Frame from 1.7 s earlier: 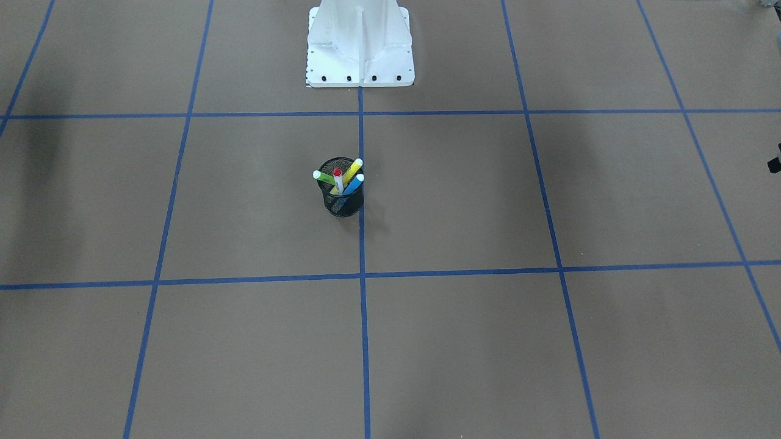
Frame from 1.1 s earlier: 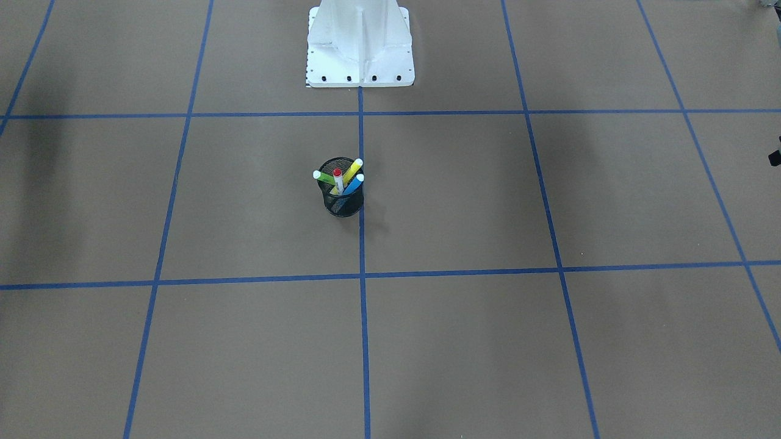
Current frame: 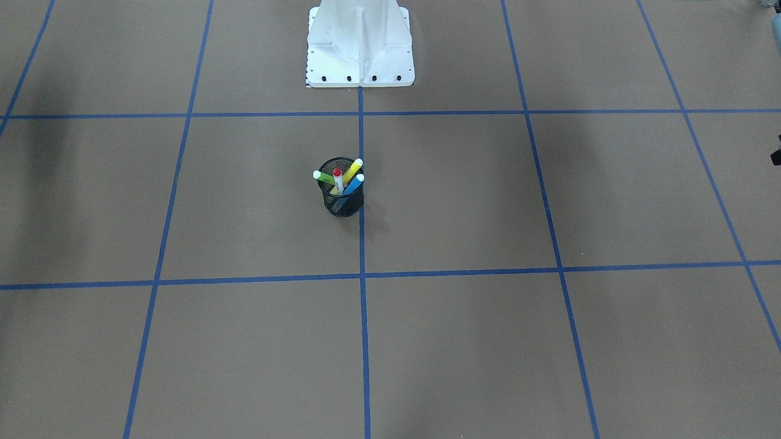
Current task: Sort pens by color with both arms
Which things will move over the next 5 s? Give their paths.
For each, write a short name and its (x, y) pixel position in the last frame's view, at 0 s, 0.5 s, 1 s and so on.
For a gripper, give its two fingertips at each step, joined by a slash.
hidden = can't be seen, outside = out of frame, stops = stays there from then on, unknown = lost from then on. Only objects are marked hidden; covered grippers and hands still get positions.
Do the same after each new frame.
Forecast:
robot's left gripper: outside/(774, 162) outside/(775, 163) outside/(770, 160) outside/(765, 159) outside/(764, 159) stops
robot's right gripper: outside outside outside outside (37, 173)/outside (186, 181)/(135, 193) (302, 174)/(251, 184) (395, 184)/(350, 186) (403, 181)/(368, 177) (383, 178)/(354, 174) (374, 181)/(348, 176)

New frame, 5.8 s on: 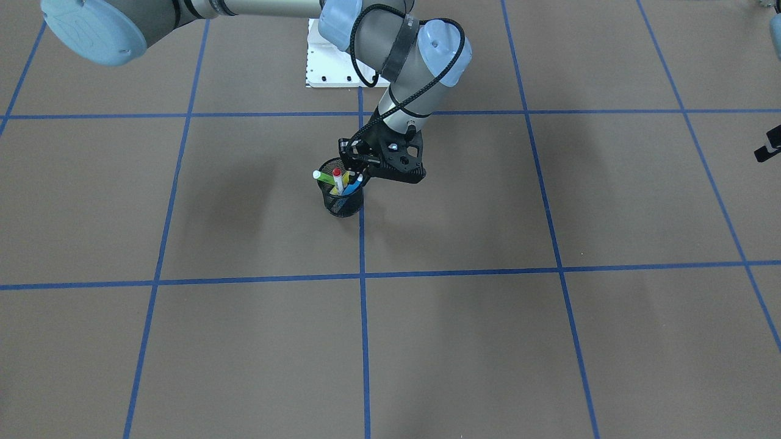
blue marker: (348, 191) (345, 189) (342, 186) (339, 183) (317, 236) (293, 293) (269, 350) (269, 353) (272, 349) (275, 345) (276, 344)
robot's left gripper: outside/(758, 158) outside/(758, 158) outside/(757, 158) outside/(756, 157) outside/(755, 157) outside/(753, 154) outside/(752, 149) outside/(752, 148) outside/(752, 148) outside/(743, 154) (710, 167)/(662, 163)
robot's right gripper: (363, 183)/(347, 180) (360, 179)/(352, 178) (371, 158)/(361, 157) (356, 160)/(344, 158) (289, 258)/(277, 257) (259, 338)/(248, 338) (268, 333)/(258, 333) (276, 321)/(266, 321) (279, 316)/(265, 317) (292, 307)/(259, 311) (213, 314)/(170, 320)

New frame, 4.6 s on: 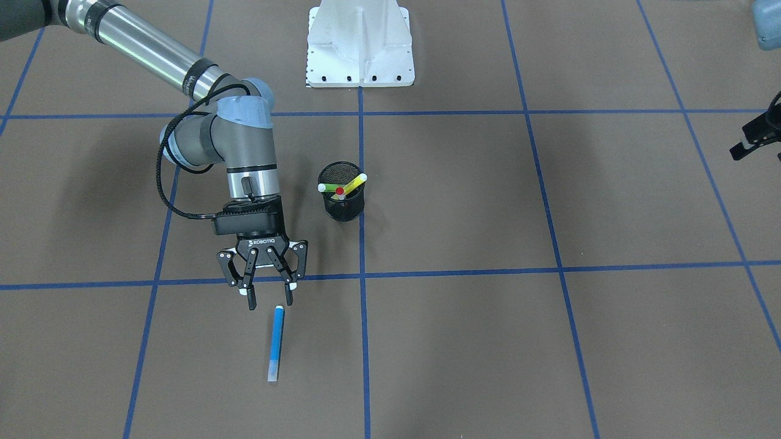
red and white marker: (342, 198) (342, 198) (342, 198) (342, 198) (342, 198) hidden hidden hidden hidden (331, 204) (335, 250)
robot's left gripper: (779, 162)/(735, 157) (686, 167)/(638, 163) (535, 147)/(484, 152) (412, 168)/(363, 178) (371, 182)/(325, 189) (362, 184)/(320, 190) (352, 190)/(320, 195) (348, 193)/(325, 197) (337, 186)/(328, 188) (335, 164)/(325, 165) (354, 207)/(342, 206)
robot's right gripper: (288, 306)/(254, 310) (186, 315)/(137, 322) (40, 300)/outside outside outside outside outside outside outside outside outside

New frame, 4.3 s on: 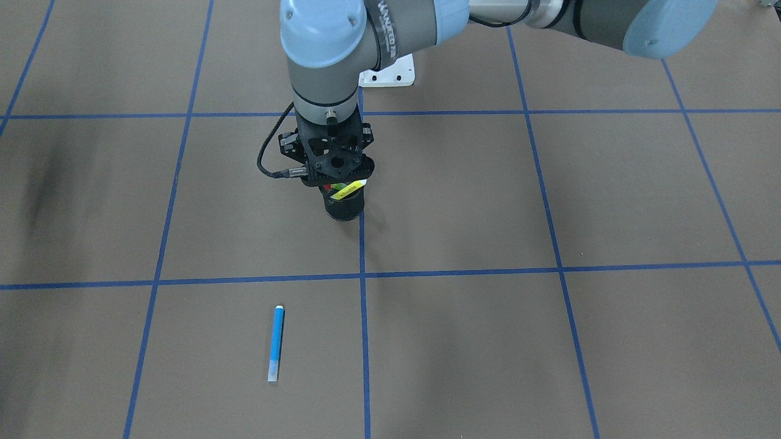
red and white marker: (330, 187) (333, 233) (337, 279) (338, 308) (334, 321) (331, 333) (325, 333) (319, 332) stops
robot's left gripper: (333, 166)/(323, 167) (345, 180)/(334, 180) (358, 255)/(348, 255) (334, 288)/(324, 289) (329, 300)/(320, 302) (333, 311)/(324, 312) (332, 313)/(322, 315) (340, 308)/(308, 312) (339, 299)/(285, 302) (389, 288)/(338, 290) (484, 270)/(437, 273)
robot's right gripper: outside outside outside outside outside outside outside outside outside (54, 254)/(6, 259) (198, 221)/(160, 216)

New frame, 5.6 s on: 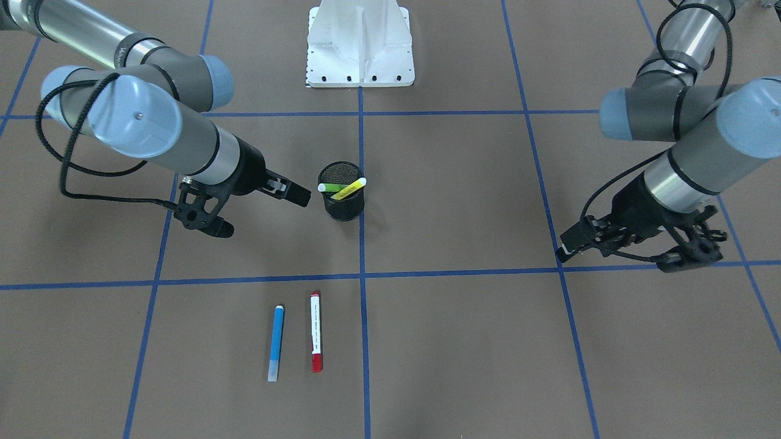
green marker: (338, 189) (338, 189) (338, 189) (338, 186) (339, 179) (339, 173) (329, 171) (331, 205) (344, 262) (356, 320) (359, 332)
robot's left gripper: (598, 254)/(558, 258) (633, 245)/(595, 249) (633, 245)/(596, 249) (632, 243)/(594, 247) (630, 242)/(593, 247) (628, 242)/(591, 247) (626, 242)/(590, 247) (627, 237)/(590, 241) (644, 209)/(609, 211) (647, 202)/(612, 204) (646, 202)/(611, 204)
robot's right gripper: (307, 200)/(267, 184) (348, 201)/(309, 184) (341, 197)/(310, 184) (334, 195)/(314, 186) (328, 190)/(320, 187) (326, 178)/(318, 174) (316, 157)/(308, 155) (302, 185)/(292, 184) (336, 222)/(324, 221) (359, 291)/(348, 290) (366, 312)/(356, 312)

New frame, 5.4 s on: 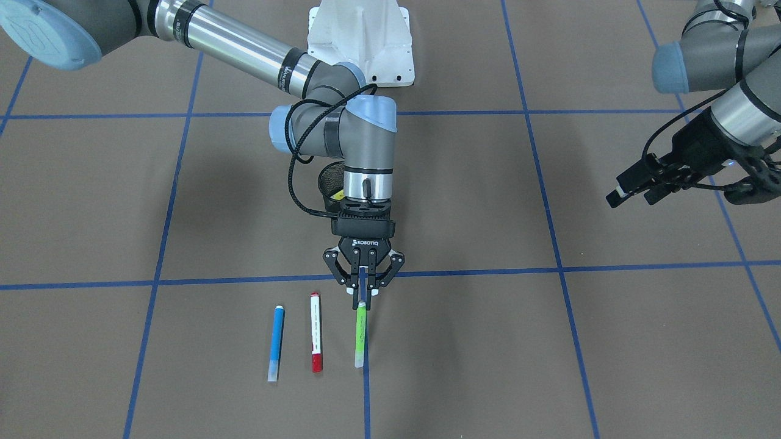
robot's left gripper: (645, 202)/(610, 204) (645, 202)/(610, 204) (645, 202)/(610, 204) (644, 202)/(609, 204) (642, 202)/(607, 204) (572, 186)/(536, 189) (450, 162)/(410, 165) (397, 162)/(358, 168) (376, 172)/(340, 176) (369, 177)/(343, 179) (367, 182)/(345, 185)
robot's right gripper: (366, 309)/(356, 309) (363, 310)/(354, 309) (360, 313)/(350, 313) (366, 313)/(344, 312) (384, 294)/(331, 297) (286, 264)/(233, 270) (165, 255)/(111, 258) (77, 244)/(21, 247) (62, 243)/(6, 247) stops

